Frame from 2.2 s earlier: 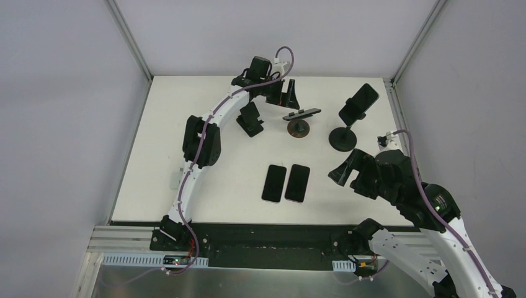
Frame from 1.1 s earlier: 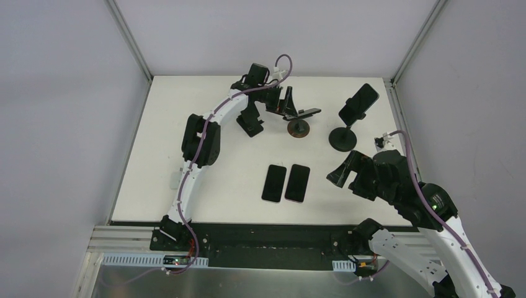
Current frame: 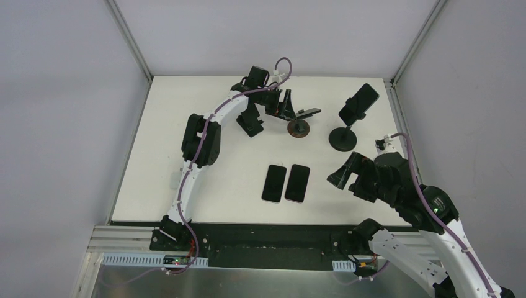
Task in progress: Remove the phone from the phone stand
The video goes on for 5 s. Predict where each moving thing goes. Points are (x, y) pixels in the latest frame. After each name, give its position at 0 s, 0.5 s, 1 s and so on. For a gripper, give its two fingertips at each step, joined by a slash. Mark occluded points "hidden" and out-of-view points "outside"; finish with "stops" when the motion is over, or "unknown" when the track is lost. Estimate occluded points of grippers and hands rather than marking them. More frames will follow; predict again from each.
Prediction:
robot's left gripper: (287, 116)/(297, 117) (288, 117)/(297, 117) (289, 116)/(297, 116) (291, 113)/(299, 114) (290, 112)/(297, 112) (285, 103)/(292, 102) (282, 111)/(289, 110) (285, 116)/(292, 115) stops

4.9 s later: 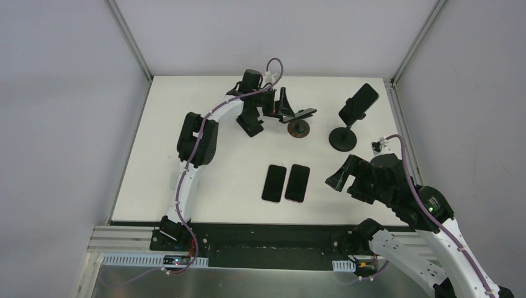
black phone: (298, 115) (298, 115) (298, 115) (298, 115) (299, 110) (296, 98) (274, 109) (253, 151) (241, 175) (251, 176) (254, 176)
robot's left gripper: (285, 116)/(296, 114) (288, 118)/(298, 116) (289, 119)/(298, 117) (290, 121)/(296, 120) (290, 118)/(297, 117) (288, 100)/(296, 99) (257, 111)/(270, 113) (232, 165)/(248, 169) (228, 178)/(245, 181) (240, 182)/(256, 185) (241, 184)/(259, 186)

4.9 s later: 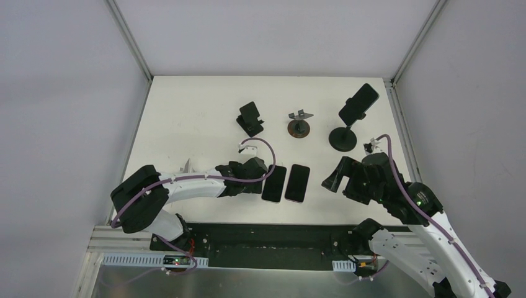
teal-backed phone: (358, 104) (358, 104) (358, 104) (358, 104) (358, 104) (358, 104) (358, 104) (357, 105) (354, 105) (349, 112) (341, 127)
black round-base phone stand: (346, 127) (346, 127) (346, 127) (346, 127) (346, 127) (346, 127) (346, 127) (346, 127) (345, 127) (340, 133) (328, 149)
robot's left gripper: (242, 183)/(258, 186) (236, 184)/(260, 186) (230, 161)/(254, 162) (230, 163)/(254, 169) (228, 167)/(252, 172) (229, 169)/(253, 174) (229, 170)/(252, 176) (229, 171)/(253, 176) (229, 173)/(253, 178) (229, 171)/(252, 177) (233, 163)/(256, 173)
robot's right gripper: (324, 183)/(344, 191) (325, 181)/(347, 189) (343, 147)/(367, 160) (359, 110)/(381, 128) (371, 80)/(390, 100) (367, 78)/(385, 99) (364, 83)/(381, 101) (362, 85)/(380, 102) (361, 87)/(376, 99) (348, 93)/(366, 102) (334, 111)/(353, 113)

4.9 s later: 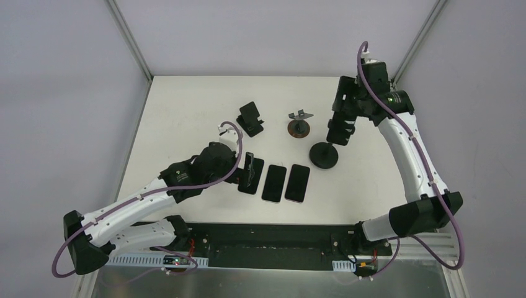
teal-backed phone: (343, 123) (336, 139) (325, 162) (317, 168) (315, 170) (317, 170) (312, 169) (292, 160) (267, 146) (275, 161) (284, 175)
black round-base phone stand: (330, 146) (319, 158) (301, 182) (291, 189) (290, 191) (292, 194) (287, 197) (274, 191) (257, 182) (258, 193) (258, 200)
robot's left gripper: (231, 164)/(254, 172) (254, 161)/(269, 180) (276, 155)/(285, 179) (300, 158)/(303, 181) (309, 171)/(307, 184) (311, 180)/(311, 181) (307, 181)/(307, 182) (289, 174)/(289, 175) (262, 158)/(262, 158) (269, 174)/(270, 175) (275, 188)/(276, 188)
robot's right gripper: (336, 105)/(356, 109) (324, 122)/(342, 118) (314, 159)/(322, 142) (307, 167)/(309, 147) (303, 170)/(304, 150) (305, 171)/(307, 149) (306, 178)/(311, 150) (306, 181)/(314, 154) (306, 178)/(316, 152) (305, 181)/(313, 156) (307, 178)/(319, 157)

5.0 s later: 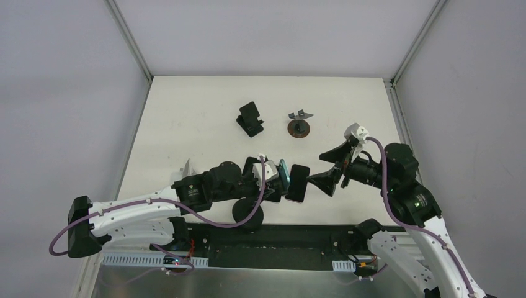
teal-backed phone: (284, 176) (287, 186) (289, 190) (290, 192) (291, 190) (293, 189) (293, 190) (293, 191) (293, 191) stops
black round-base phone stand: (258, 201) (259, 207) (262, 209) (264, 210) (266, 210) (266, 209) (267, 210) (267, 210) (268, 211) (275, 216) (278, 219)
robot's left gripper: (275, 188)/(276, 188) (278, 195)/(278, 196) (282, 201)/(282, 201) (282, 202)/(282, 203) (284, 201)/(285, 201) (285, 199)/(285, 200) (285, 201)/(285, 201) (285, 202)/(285, 202) (285, 202)/(286, 202) (290, 193)/(291, 205) (293, 194)/(293, 207)
robot's right gripper: (306, 177)/(319, 156) (305, 198)/(309, 171) (292, 205)/(291, 175) (290, 207)/(289, 177) (288, 201)/(289, 170) (286, 202)/(288, 174) (286, 205)/(286, 176) (286, 204)/(286, 179) (286, 202)/(285, 181) (286, 205)/(285, 183) (288, 208)/(287, 185)

